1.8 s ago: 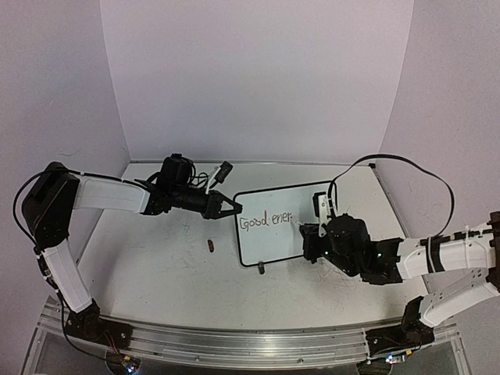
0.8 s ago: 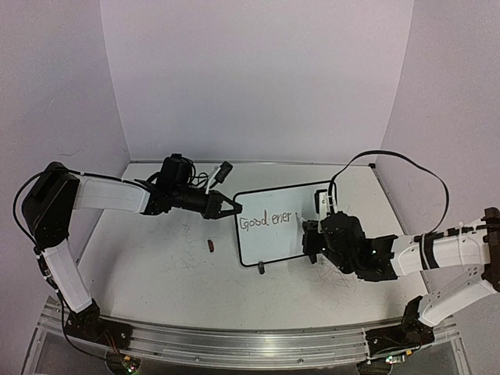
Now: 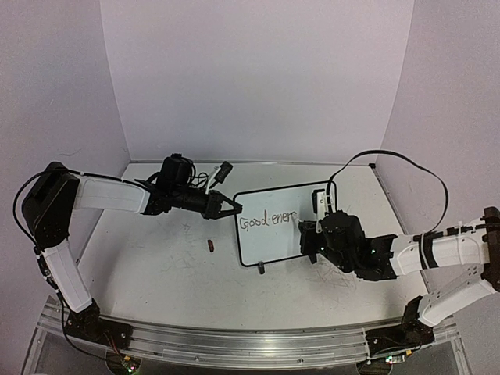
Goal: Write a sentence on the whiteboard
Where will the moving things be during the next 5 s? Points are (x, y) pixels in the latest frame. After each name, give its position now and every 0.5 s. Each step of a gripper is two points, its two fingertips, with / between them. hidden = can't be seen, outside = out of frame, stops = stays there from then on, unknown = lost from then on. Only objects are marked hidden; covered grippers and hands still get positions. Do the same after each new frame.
white marker with red tip: (302, 227) (304, 230) (306, 227) (306, 229) (306, 233) (305, 238) (309, 229) stops
right gripper: (298, 224)/(302, 222) (300, 227)/(304, 224) (302, 225)/(306, 223) (302, 226)/(306, 224) (302, 230)/(306, 227) (301, 235)/(305, 233) (304, 225)/(308, 223) stops

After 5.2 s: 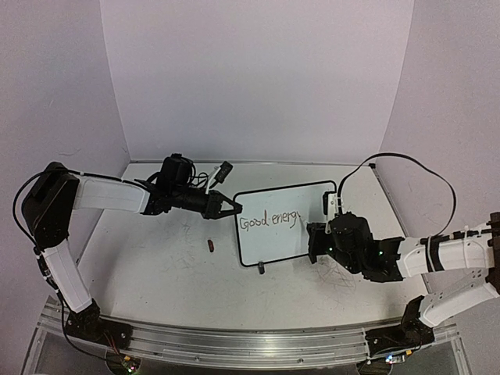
white marker with red tip: (311, 229) (311, 223) (310, 225) (310, 231) (311, 235) (319, 228) (320, 233) (322, 231) (322, 226) (320, 222) (319, 220)
right gripper: (307, 226)/(311, 223) (307, 221)/(311, 219) (306, 223)/(310, 220) (305, 228)/(309, 225) (306, 231)/(310, 229) (315, 225)/(319, 223) (316, 229)/(319, 227) (317, 228)/(321, 226) (318, 223)/(322, 221) (316, 220)/(320, 217) (314, 218)/(318, 216)

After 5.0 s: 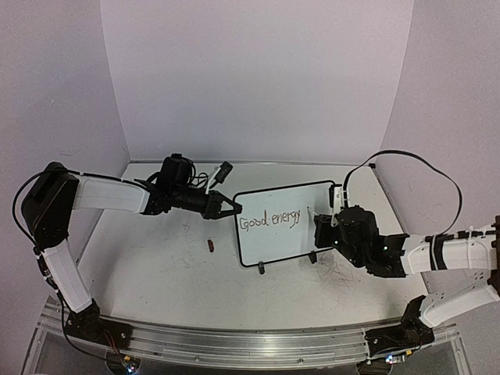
white marker with red tip: (319, 220) (316, 222) (317, 233) (320, 227) (317, 229) (316, 226) (319, 224) (321, 222) (321, 221) (321, 220) (322, 225)
right gripper: (314, 218)/(318, 216) (312, 219)/(316, 216) (312, 230)/(316, 227) (315, 224)/(319, 222) (314, 226)/(317, 223) (312, 223)/(316, 220) (315, 221)/(319, 218) (317, 219)/(321, 217) (317, 218)/(321, 216) (317, 218)/(320, 216) (317, 222)/(321, 220)

